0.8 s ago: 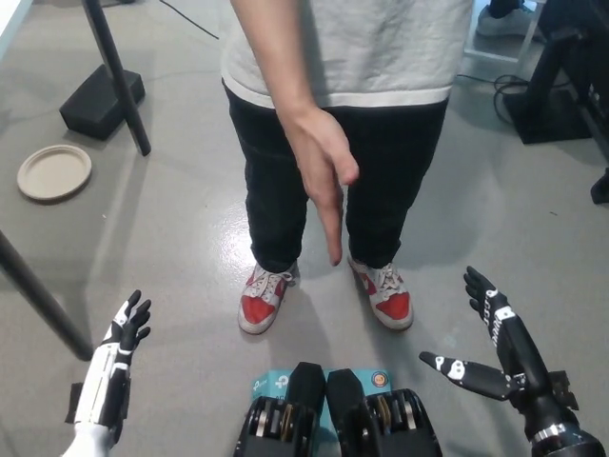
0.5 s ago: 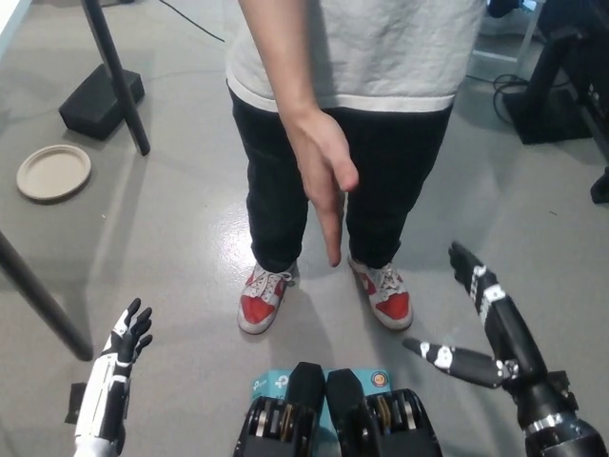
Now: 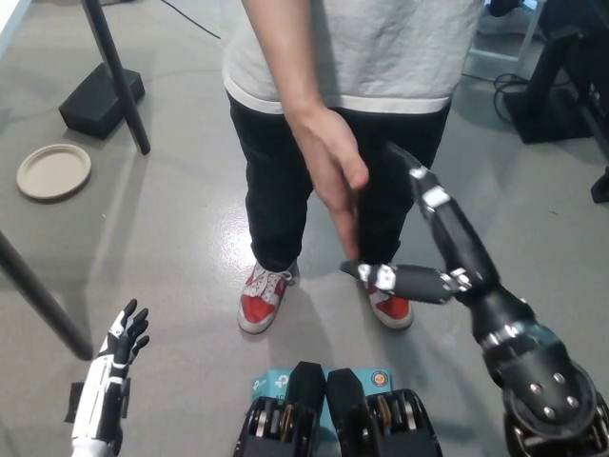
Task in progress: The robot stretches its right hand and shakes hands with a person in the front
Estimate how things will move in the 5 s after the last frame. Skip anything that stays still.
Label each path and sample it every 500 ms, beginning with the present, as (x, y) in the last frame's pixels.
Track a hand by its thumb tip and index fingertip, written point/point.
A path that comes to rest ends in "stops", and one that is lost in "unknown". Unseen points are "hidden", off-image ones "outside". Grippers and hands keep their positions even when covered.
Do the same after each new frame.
left robot hand: (126, 334)/(133, 300) (123, 335)/(130, 301) (123, 336)/(130, 301) (127, 333)/(133, 296) (129, 329)/(134, 293) (131, 326)/(135, 287) (135, 316)/(137, 276) (136, 315)/(138, 274) (138, 318)/(140, 277) (137, 321)/(139, 281) (136, 328)/(137, 289)
right robot hand: (342, 266)/(387, 144) (309, 229)/(349, 134) (290, 179)/(315, 106) (294, 131)/(305, 63) (307, 112)/(325, 31) (313, 133)/(328, 59) (309, 137)/(315, 80) (288, 94)/(307, 15) (289, 84)/(319, 3) (284, 157)/(304, 62) (304, 220)/(317, 106)
human hand: (360, 183)/(353, 260) (386, 162)/(373, 222) (393, 144)/(385, 184) (392, 136)/(391, 163) (426, 147)/(412, 159) (424, 155)/(418, 170) (399, 135)/(403, 162) (410, 119)/(404, 135) (435, 107)/(416, 123) (393, 117)/(401, 142) (383, 104)/(393, 185)

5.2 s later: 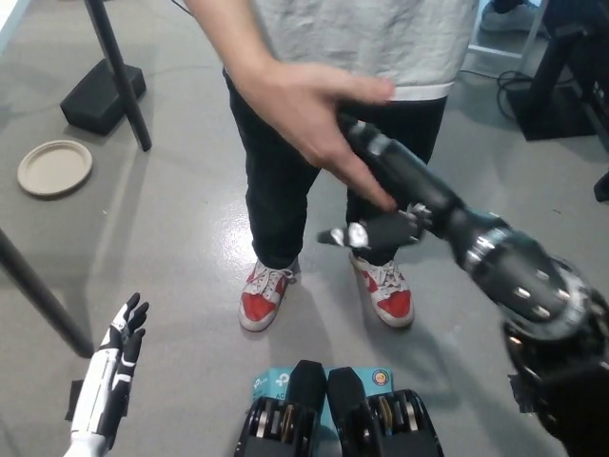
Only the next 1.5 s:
left robot hand: (136, 332)/(137, 293) (138, 332)/(140, 293) (138, 327)/(140, 287) (169, 293)/(176, 251)
right robot hand: (319, 237)/(331, 115) (405, 286)/(428, 149) (440, 346)/(483, 262) (482, 336)/(541, 256)
human hand: (391, 90)/(393, 207) (252, 110)/(265, 208) (214, 106)/(202, 127) outside

